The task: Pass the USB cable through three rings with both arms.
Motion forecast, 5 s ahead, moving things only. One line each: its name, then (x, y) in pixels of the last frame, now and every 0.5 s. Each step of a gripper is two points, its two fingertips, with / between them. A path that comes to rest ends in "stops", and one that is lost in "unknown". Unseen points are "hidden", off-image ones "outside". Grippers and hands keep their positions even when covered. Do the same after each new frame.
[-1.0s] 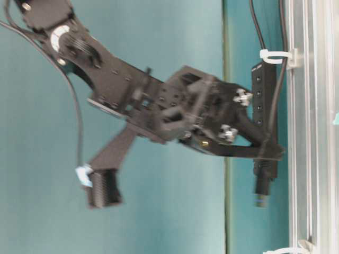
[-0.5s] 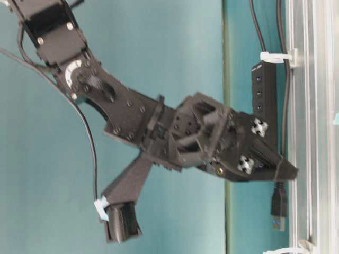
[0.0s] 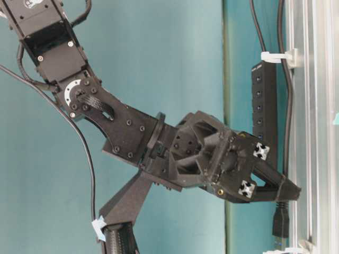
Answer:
black USB cable: (288, 126) (296, 127) (295, 127) (294, 127) (293, 127) (293, 127) (293, 127) (293, 127) (293, 127) (292, 127) (289, 127)
black robot gripper: (300, 194)/(296, 191) (313, 200)/(308, 197) (309, 212)/(304, 209) (305, 225)/(300, 221) (304, 229)/(299, 226) (304, 230)/(299, 226) (304, 230)/(299, 226) (302, 234)/(298, 230) (302, 235)/(298, 231) (309, 244)/(291, 229) (310, 231)/(284, 210)

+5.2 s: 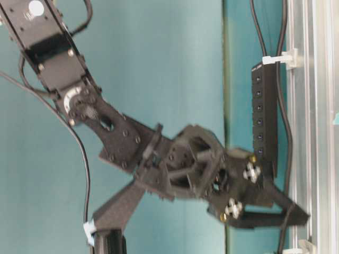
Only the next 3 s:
black USB cable: (288, 127) (276, 127) (276, 127) (277, 127) (277, 127) stops
black robot gripper: (308, 220)/(282, 198) (293, 202)/(270, 184) (265, 183)/(247, 166) (249, 165)/(234, 150) (240, 148)/(227, 135) (241, 128)/(229, 118) (233, 110)/(221, 101)

